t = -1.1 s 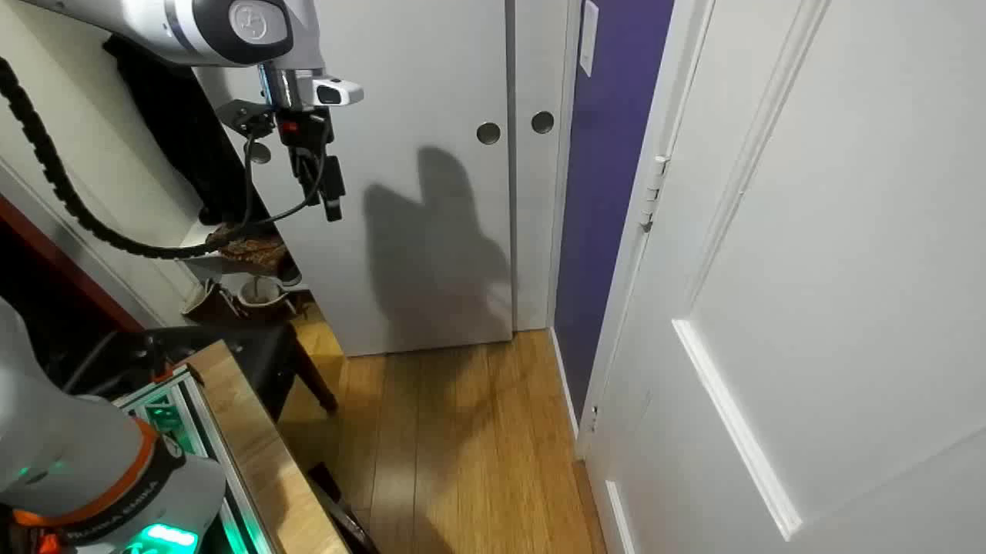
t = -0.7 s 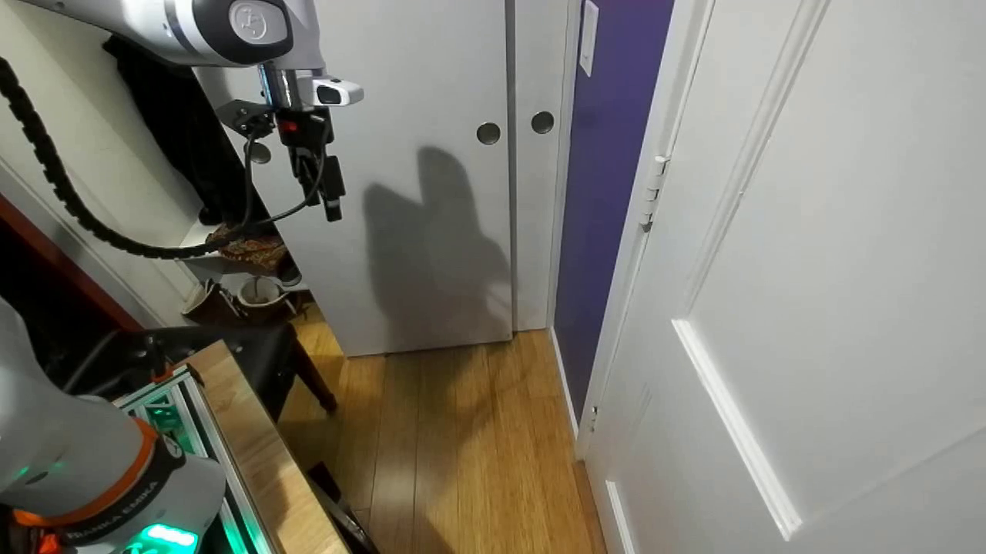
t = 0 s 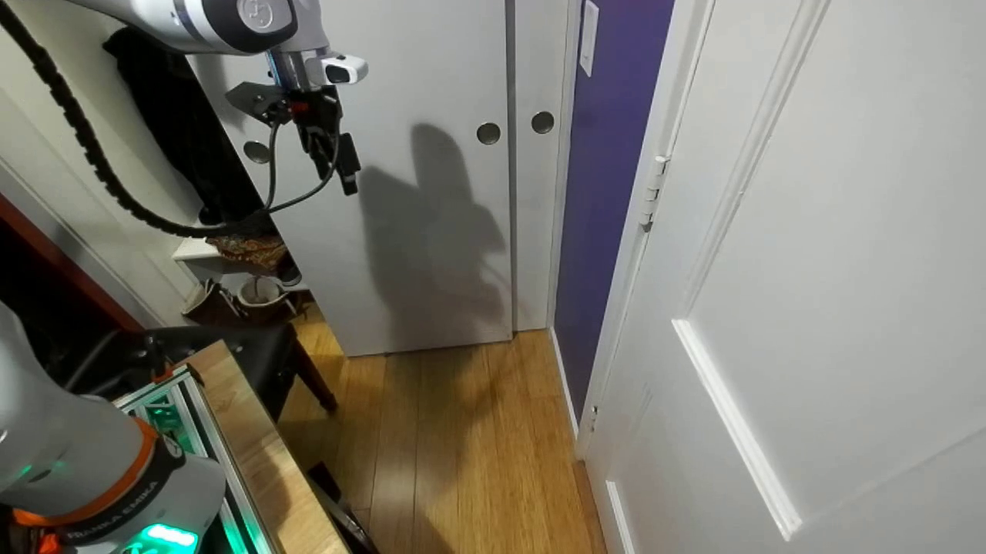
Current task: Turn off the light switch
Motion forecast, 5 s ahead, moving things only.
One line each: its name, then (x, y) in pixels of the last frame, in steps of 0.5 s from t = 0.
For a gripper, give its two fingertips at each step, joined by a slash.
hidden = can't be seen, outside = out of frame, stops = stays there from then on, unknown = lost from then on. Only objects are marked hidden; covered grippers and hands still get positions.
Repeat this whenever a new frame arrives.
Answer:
gripper: (353, 193)/(329, 179) (407, 130)/(381, 115) (474, 106)/(453, 88) (497, 101)/(480, 82) (508, 90)/(490, 69) (533, 64)/(523, 50) (551, 50)/(550, 49) (566, 50)/(566, 50) (576, 47)/(576, 46) (578, 53)/(578, 53) (585, 53)/(585, 53)

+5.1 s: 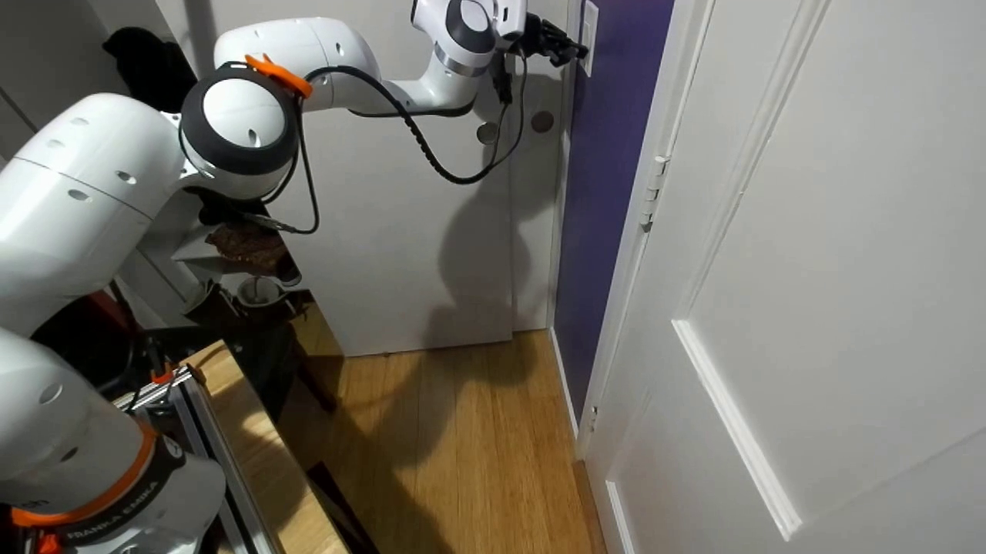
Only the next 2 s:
gripper: (585, 52)/(585, 52) (578, 63)/(578, 63) (575, 67)/(566, 63) (588, 73)/(559, 73) (543, 81)/(507, 83)

